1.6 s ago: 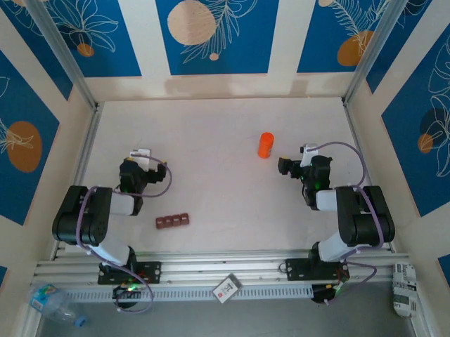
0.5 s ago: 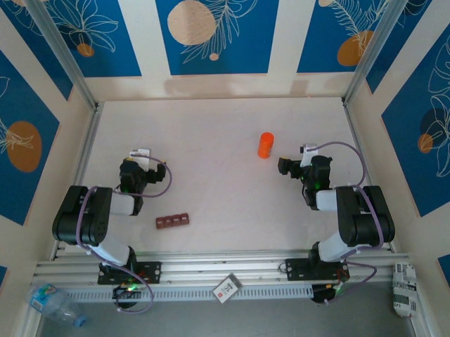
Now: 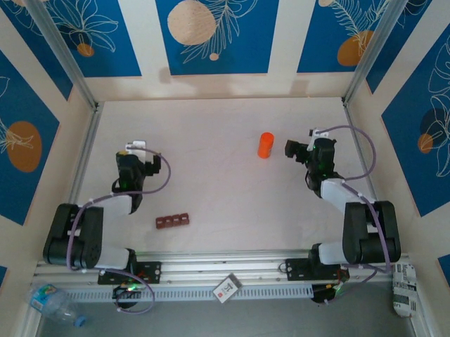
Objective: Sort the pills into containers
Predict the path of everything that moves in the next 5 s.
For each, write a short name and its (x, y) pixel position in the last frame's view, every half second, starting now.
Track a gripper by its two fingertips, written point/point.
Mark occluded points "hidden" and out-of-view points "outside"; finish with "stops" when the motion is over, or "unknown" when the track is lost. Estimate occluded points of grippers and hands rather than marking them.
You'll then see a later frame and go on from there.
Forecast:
dark red pill organizer: (172, 221) (172, 221) (172, 221) (172, 221) (172, 221) (179, 221) (193, 219) (200, 218) stops
robot's left gripper: (129, 152)/(154, 153) (125, 153)/(150, 147) (140, 195)/(163, 186) (150, 216)/(173, 208) (155, 219)/(178, 210) (164, 220)/(186, 212) (178, 217)/(201, 212) (182, 199)/(205, 193) (163, 162)/(184, 152) (161, 156)/(180, 145) (160, 154)/(178, 141)
robot's right gripper: (292, 142)/(316, 146) (283, 148)/(305, 154) (253, 161)/(276, 163) (254, 161)/(278, 163) (252, 164)/(276, 166) (254, 163)/(278, 165) (257, 160)/(280, 163) (249, 173)/(271, 173) (219, 201)/(237, 189) (201, 225)/(213, 205) (196, 227)/(206, 206)

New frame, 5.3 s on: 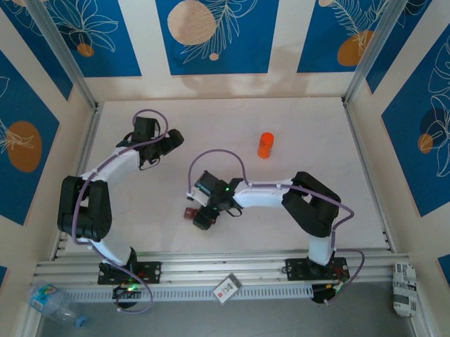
dark red pill organizer: (200, 216) (211, 194) (213, 193) (214, 191) (215, 188) (217, 186) (218, 184) (222, 172) (223, 167) stops
robot's left gripper: (161, 153)/(179, 140) (163, 151)/(181, 139) (166, 148)/(183, 136) (161, 149)/(179, 137) (162, 151)/(179, 140) (163, 150)/(180, 139) (171, 150)/(188, 141) (199, 158)/(215, 151) (205, 155)/(220, 147) (209, 156)/(223, 149) (210, 155)/(225, 147)
robot's right gripper: (199, 221)/(211, 200) (207, 197)/(224, 180) (208, 193)/(226, 180) (213, 196)/(228, 187) (211, 199)/(224, 190) (213, 200)/(222, 193) (218, 191)/(225, 187) (221, 172)/(228, 170) stops

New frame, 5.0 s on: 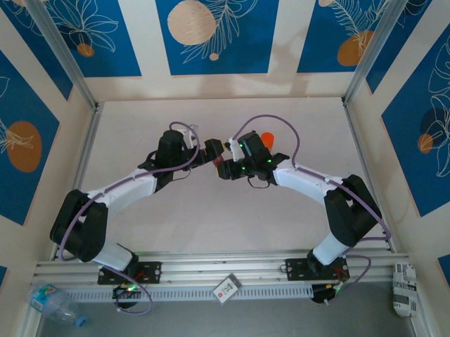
robot's left gripper: (210, 155)/(225, 147) (211, 154)/(225, 146) (211, 153)/(226, 145) (212, 150)/(226, 141) (212, 146)/(225, 137) (209, 151)/(223, 140) (210, 152)/(224, 141) (211, 151)/(224, 141) (213, 152)/(226, 141) (216, 151)/(229, 140) (215, 146)/(229, 136)

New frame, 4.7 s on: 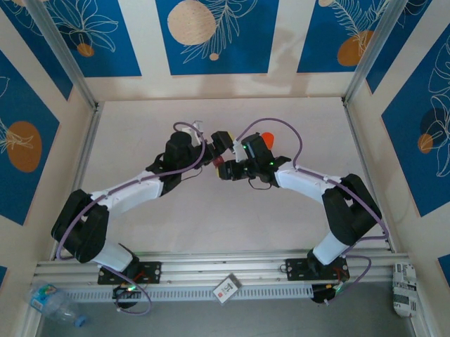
dark red pill organizer: (221, 165) (220, 170) (219, 176) (218, 181) (218, 183) (219, 180) (228, 176) stops
robot's left gripper: (221, 149)/(233, 138) (204, 141)/(217, 130) (182, 148)/(197, 136) (182, 149)/(198, 138) (185, 151)/(199, 139) (187, 147)/(201, 135) (187, 145)/(202, 135) (182, 152)/(202, 147) (187, 160)/(210, 164) (195, 167)/(216, 175) (194, 170)/(215, 178)
robot's right gripper: (219, 171)/(225, 170) (221, 176)/(227, 174) (220, 184)/(226, 181) (217, 191)/(224, 186) (213, 195)/(227, 186) (225, 190)/(240, 182) (240, 180)/(256, 176) (235, 170)/(251, 169) (232, 175)/(249, 174) stops

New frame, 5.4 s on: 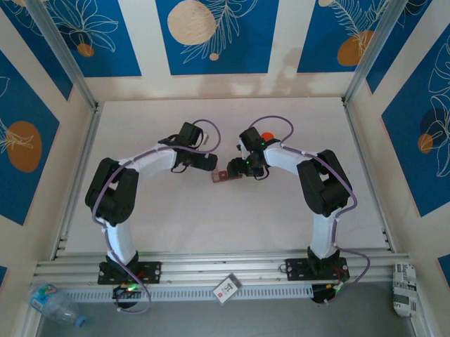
robot's left gripper: (190, 157)/(212, 163) (193, 155)/(214, 160) (190, 148)/(212, 152) (198, 176)/(221, 177) (213, 186)/(235, 189) (219, 183)/(240, 186) (217, 179)/(238, 183) (218, 177)/(239, 181) (216, 166)/(236, 169) (194, 148)/(214, 146) (191, 144)/(210, 141)
robot's right gripper: (231, 175)/(247, 174) (231, 175)/(247, 174) (226, 169)/(244, 170) (237, 160)/(255, 164) (254, 154)/(271, 161) (262, 153)/(279, 160) (262, 153)/(278, 162) (263, 152)/(279, 160) (262, 133)/(281, 139) (256, 138)/(275, 141) (260, 142)/(272, 144)

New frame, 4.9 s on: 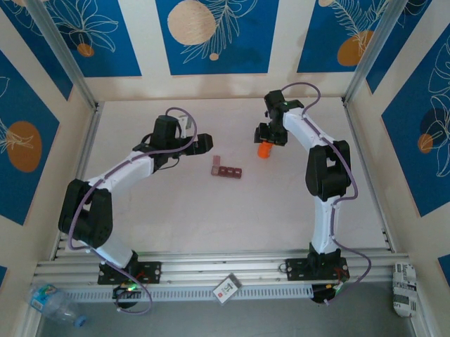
orange pill bottle: (266, 145) (266, 145) (262, 143) (255, 135) (246, 128) (234, 130) (231, 131) (231, 131) (233, 128) stops
robot's left gripper: (191, 144)/(210, 141) (194, 142)/(212, 138) (196, 143)/(214, 141) (196, 126)/(215, 134) (208, 122)/(224, 138) (221, 127)/(233, 144) (226, 130)/(234, 143) (229, 133)/(235, 143) (230, 134)/(235, 143) (232, 131)/(237, 139) (231, 135)/(236, 142)
robot's right gripper: (259, 142)/(273, 144) (260, 142)/(272, 143) (258, 138)/(270, 140) (253, 133)/(265, 135) (246, 122)/(256, 125) (236, 125)/(246, 127) (233, 127)/(242, 130) (232, 128)/(240, 131) (232, 125)/(243, 130) (253, 110)/(265, 121) (240, 109)/(254, 121)

